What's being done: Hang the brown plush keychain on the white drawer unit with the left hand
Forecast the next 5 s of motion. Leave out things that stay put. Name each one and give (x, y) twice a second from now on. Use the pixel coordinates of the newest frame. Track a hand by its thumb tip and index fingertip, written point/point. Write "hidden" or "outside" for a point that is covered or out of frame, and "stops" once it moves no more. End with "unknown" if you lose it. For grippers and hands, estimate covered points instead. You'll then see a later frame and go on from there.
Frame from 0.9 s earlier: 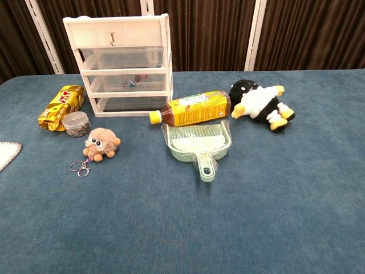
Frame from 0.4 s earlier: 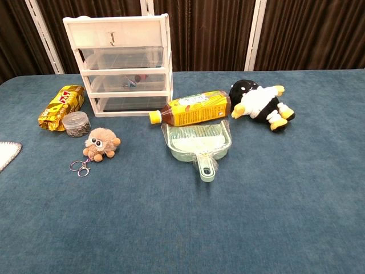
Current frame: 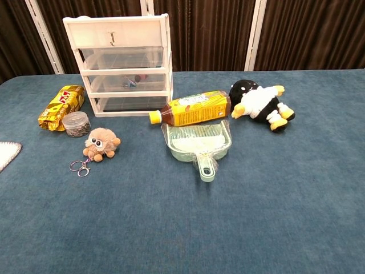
brown plush keychain: (99, 147) (99, 147) (99, 147) (99, 147) (99, 147) (99, 147) (99, 147) (99, 147) (99, 146) (101, 135) (111, 102)
left robot hand: outside outside (6, 142)/(13, 124) (39, 154)/(41, 142) (61, 165)/(62, 155) (73, 172)/(73, 162) (76, 171)/(74, 165) (76, 173)/(73, 169) (80, 164)/(77, 160) (88, 128)/(87, 124) (99, 88)/(98, 83)

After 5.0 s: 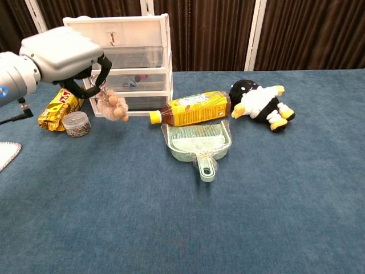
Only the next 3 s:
brown plush keychain: (111, 103) (118, 84) (127, 74) (125, 74) (121, 75) (121, 80) (120, 82)
left robot hand: (99, 90)/(98, 85) (108, 67)/(107, 62) (119, 54)/(117, 49) (118, 53)/(116, 48) (114, 53)/(111, 48) (113, 58)/(113, 51) (113, 58)/(120, 40)

